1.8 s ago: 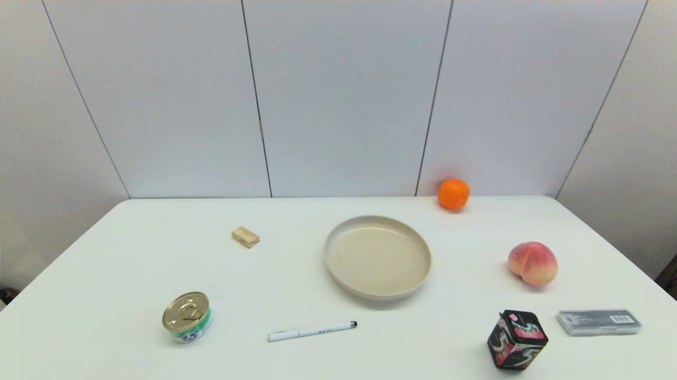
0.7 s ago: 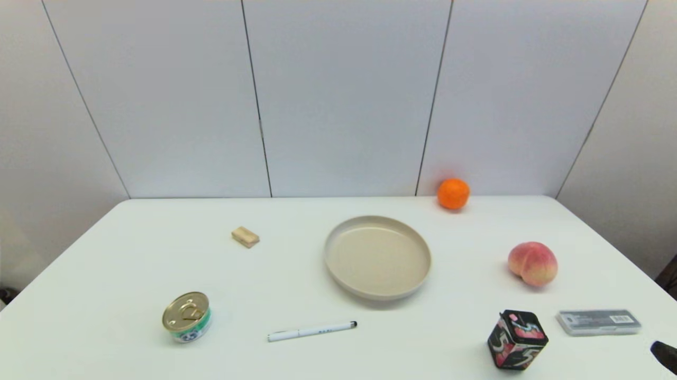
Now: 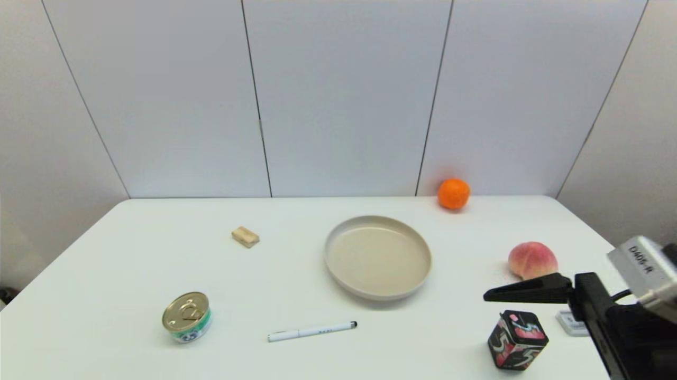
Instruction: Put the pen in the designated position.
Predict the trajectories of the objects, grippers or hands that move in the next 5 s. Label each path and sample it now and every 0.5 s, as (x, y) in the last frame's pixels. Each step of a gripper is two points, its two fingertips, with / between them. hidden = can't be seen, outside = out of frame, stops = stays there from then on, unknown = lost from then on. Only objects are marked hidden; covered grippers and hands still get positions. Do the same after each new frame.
robot's right gripper: outside/(486, 299) (436, 375)/(420, 288) (370, 327)/(369, 263) (334, 372)/(332, 296) (318, 374)/(321, 304) (305, 357)/(317, 293) outside/(309, 308) (296, 377)/(311, 302) (300, 379)/(316, 309) (296, 372)/(315, 308) outside/(322, 316)

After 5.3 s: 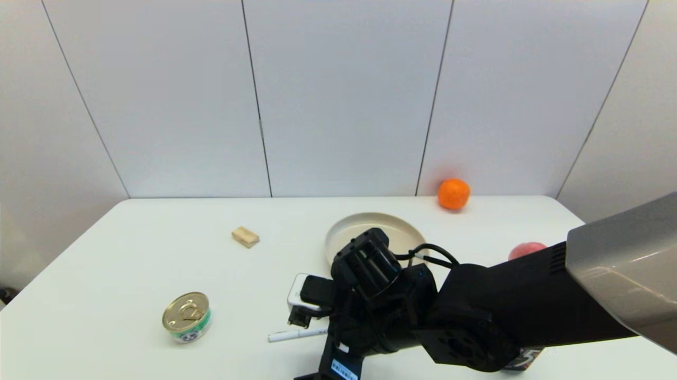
white pen: (312, 331) (312, 331) (312, 331) (313, 336) (314, 341) (315, 345) (316, 346) (315, 318) (345, 258) (387, 195) (398, 175)
robot's right gripper: outside/(324, 322) outside/(323, 324) outside/(322, 325) (308, 375)/(321, 331) (313, 354)/(315, 349) (313, 352)/(314, 349) (309, 343)/(310, 340) (306, 325)/(307, 321) (328, 255)/(330, 252) (386, 195)/(388, 193) (403, 169)/(405, 167)

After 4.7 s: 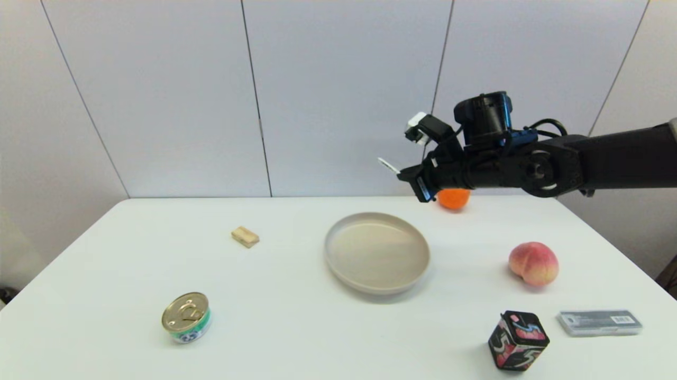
white pen: (404, 176) (392, 174) (380, 187) (377, 199) (379, 203) (379, 208) (378, 213) stops
beige round plate: (377, 253) (377, 253) (377, 253) (377, 253) (377, 253) (381, 257) (387, 263) (404, 270) stops
robot's right gripper: (401, 177)/(402, 176) (392, 172)/(393, 171) (375, 187)/(375, 185) (373, 199)/(374, 197) (376, 202)/(377, 201) (376, 204)/(377, 202) (373, 212)/(377, 198) (369, 215)/(377, 191) (368, 211)/(379, 182) (370, 194)/(384, 165) (386, 149)/(411, 124)

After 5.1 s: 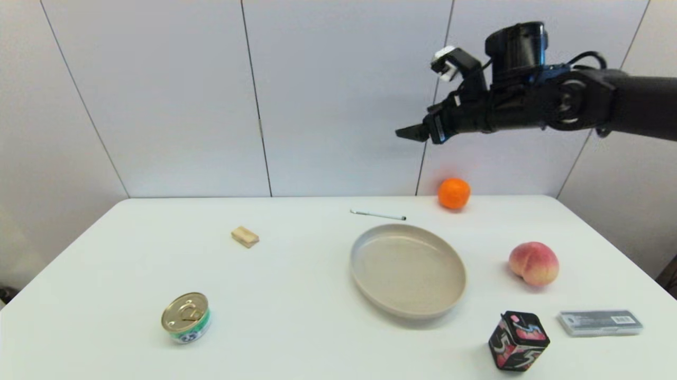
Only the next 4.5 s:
robot's right gripper: (398, 135)/(428, 112) (466, 127)/(506, 110) (570, 173)/(621, 148) (646, 282)/outside outside outside outside stops

